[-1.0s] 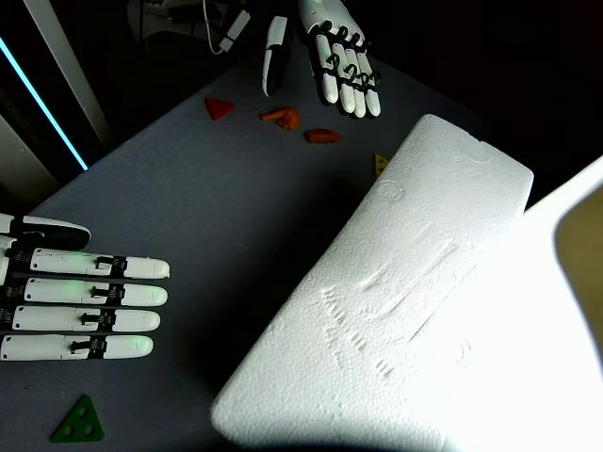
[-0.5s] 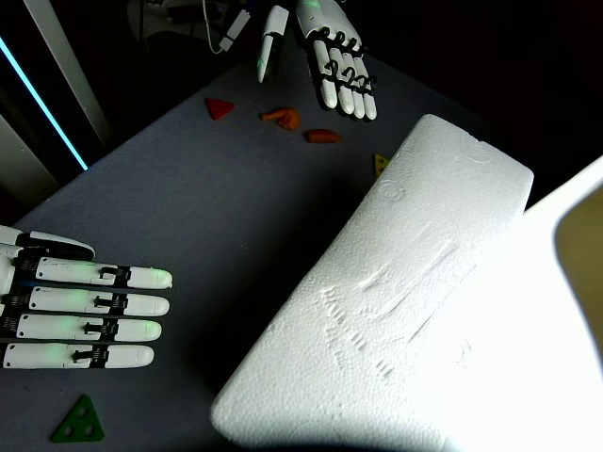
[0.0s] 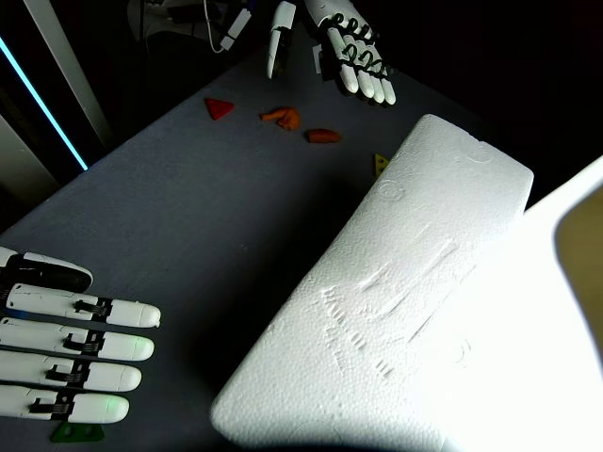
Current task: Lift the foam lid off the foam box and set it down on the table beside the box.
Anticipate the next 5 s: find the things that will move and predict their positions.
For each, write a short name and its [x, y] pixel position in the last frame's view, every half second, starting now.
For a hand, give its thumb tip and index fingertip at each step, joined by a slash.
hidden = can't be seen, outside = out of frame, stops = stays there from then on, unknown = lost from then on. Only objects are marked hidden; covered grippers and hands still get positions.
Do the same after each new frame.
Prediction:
white foam lid: [388, 300] [388, 300] [388, 300] [388, 300] [388, 300] [389, 301] [389, 301] [390, 301] [391, 301] [393, 296] [365, 271]
left robot hand: [91, 279]/[159, 317] [100, 319]/[153, 400] [126, 349]/[159, 450] [177, 362]/[183, 450] [202, 383]/[196, 450] [214, 389]/[209, 450] [231, 383]/[228, 450] [247, 377]/[247, 450] [249, 374]/[249, 450] [249, 371]/[245, 450] [194, 338]/[222, 434]
right robot hand: [270, 77]/[354, 91] [313, 83]/[403, 94] [350, 92]/[437, 98] [377, 106]/[450, 106] [389, 122]/[473, 117] [390, 135]/[488, 129] [391, 145]/[493, 140] [391, 156]/[498, 151] [389, 158]/[490, 145] [390, 154]/[488, 141] [374, 126]/[474, 107]

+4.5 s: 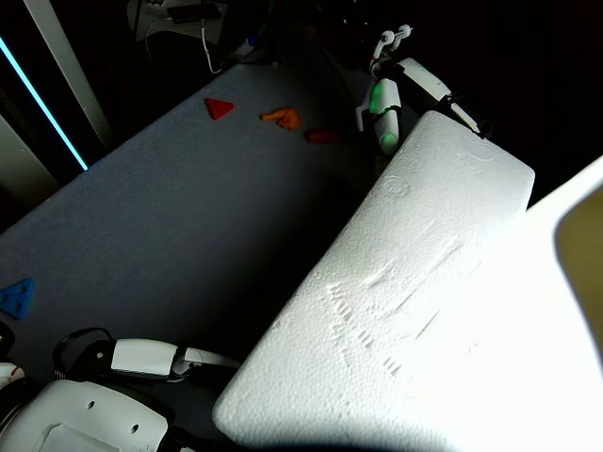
white foam lid: [393, 296] [365, 271] [337, 246] [309, 226] [283, 224] [257, 223] [234, 220] [224, 213] [228, 217] stops
left robot hand: [249, 371]/[245, 450] [194, 338]/[222, 434] [138, 306]/[199, 416] [93, 278]/[176, 398] [86, 271]/[155, 377] [79, 264]/[134, 356] [75, 262]/[119, 343] [83, 279]/[130, 362] [65, 269]/[105, 359] [67, 253]/[111, 330] [83, 232]/[136, 283]
right robot hand: [390, 154]/[488, 141] [374, 126]/[474, 107] [357, 98]/[460, 73] [339, 76]/[443, 48] [314, 79]/[413, 64] [289, 82]/[383, 80] [271, 87]/[361, 97] [279, 98]/[369, 120] [284, 81]/[380, 97] [286, 71]/[386, 78] [287, 66]/[390, 61]

